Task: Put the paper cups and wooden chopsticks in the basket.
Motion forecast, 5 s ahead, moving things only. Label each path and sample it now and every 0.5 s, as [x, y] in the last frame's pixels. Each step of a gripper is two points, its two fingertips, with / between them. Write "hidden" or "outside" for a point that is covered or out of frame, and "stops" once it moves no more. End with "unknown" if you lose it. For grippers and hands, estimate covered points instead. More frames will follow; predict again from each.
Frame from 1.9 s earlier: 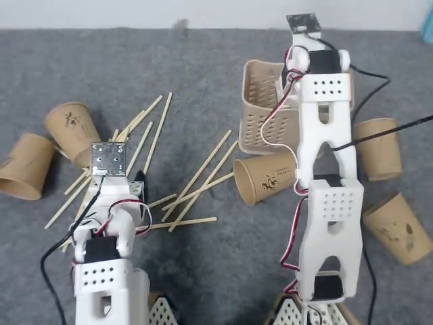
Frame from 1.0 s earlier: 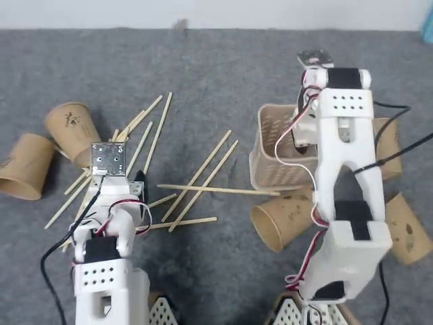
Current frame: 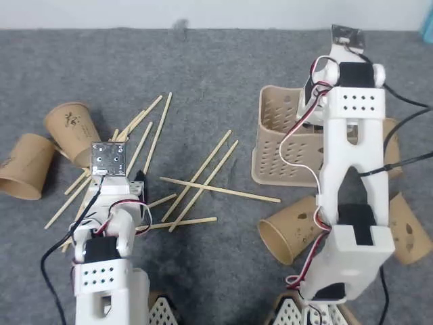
beige perforated basket: [309, 137] [304, 131] [305, 129] [304, 133] [296, 141] [298, 139] [298, 139] [294, 136] [284, 128] [282, 125] [282, 125]
right gripper: [307, 131]/[317, 132] [304, 118]/[314, 120] [298, 115]/[315, 118] [287, 119]/[311, 118] [275, 123]/[302, 117] [327, 122]/[355, 121] [348, 148]/[373, 152] [340, 150]/[363, 150] [334, 127]/[353, 119] [330, 112]/[351, 103] [372, 125]/[396, 121]

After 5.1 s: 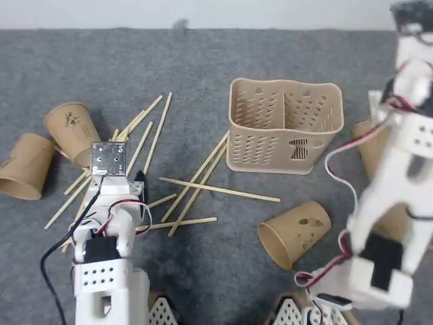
brown paper cup: [398, 228] [401, 230] [408, 238] [416, 248] [425, 257] [430, 269] hidden [428, 297] hidden hidden hidden
right gripper: [383, 129]/[407, 127] [382, 174]/[403, 171] [396, 206]/[413, 207] [418, 215]/[432, 219] outside outside outside outside outside outside outside

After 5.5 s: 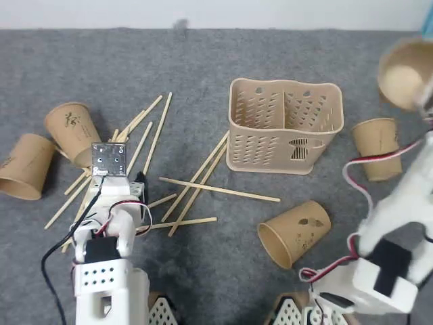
brown paper cup: [411, 74] [323, 66] [317, 94] [319, 90] [322, 94] [316, 100] [311, 110] [311, 114] stops
right gripper: [426, 97]/[432, 99] [342, 81]/[350, 83] [336, 104]/[344, 106] [339, 101]/[347, 103] [342, 104]/[350, 106] [337, 109]/[344, 111] [332, 108]/[349, 110] [323, 138]/[346, 137] [305, 193]/[329, 184] [281, 243]/[302, 225] [277, 249]/[291, 228]

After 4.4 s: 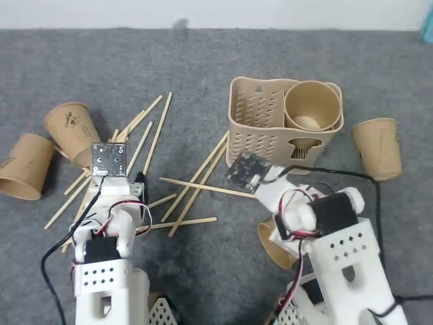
brown paper cup: [293, 234] [293, 234] hidden [308, 233] [334, 217] [365, 213] [396, 209] [421, 207] stops
right gripper: [283, 240]/[305, 225] [277, 249]/[292, 227] [281, 245]/[291, 232] [310, 228]/[316, 222] [341, 209]/[347, 204] outside outside outside outside outside [405, 207]/[429, 198]

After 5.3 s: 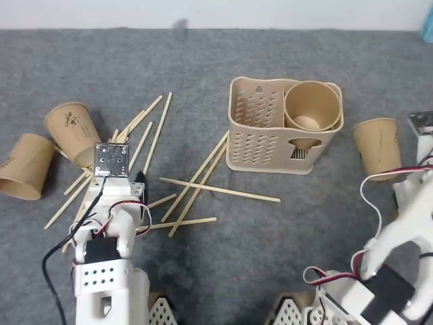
brown paper cup: [420, 207] [418, 208] [430, 179] [413, 93] [346, 75] [322, 90] [316, 101] [313, 107] [312, 110] stops
right gripper: [402, 209]/[428, 200] [407, 204]/[425, 198] outside [407, 87]/[421, 79] [348, 84]/[363, 74] [327, 97]/[341, 84] [318, 107]/[335, 92] [311, 104]/[336, 94] [319, 100]/[340, 101] [329, 103]/[341, 105] [331, 101]/[342, 102]

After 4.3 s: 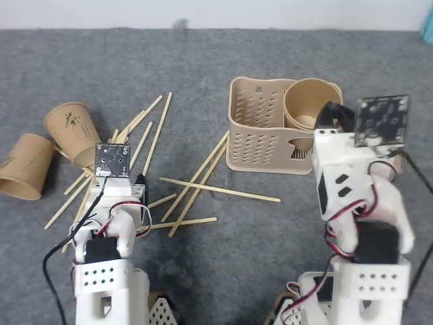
brown paper cup: [378, 148] [378, 148] [378, 148] [378, 148] [378, 148] [377, 149] [382, 157] [390, 173] [398, 192] [406, 213] [407, 214]
right gripper: [329, 104]/[340, 106] [330, 102]/[342, 103] [332, 101]/[343, 100] [379, 114]/[396, 117] [385, 99]/[405, 103] [374, 115]/[392, 118] [378, 135]/[391, 137] [389, 154]/[399, 153] [404, 175]/[413, 173] [423, 196]/[431, 195] outside

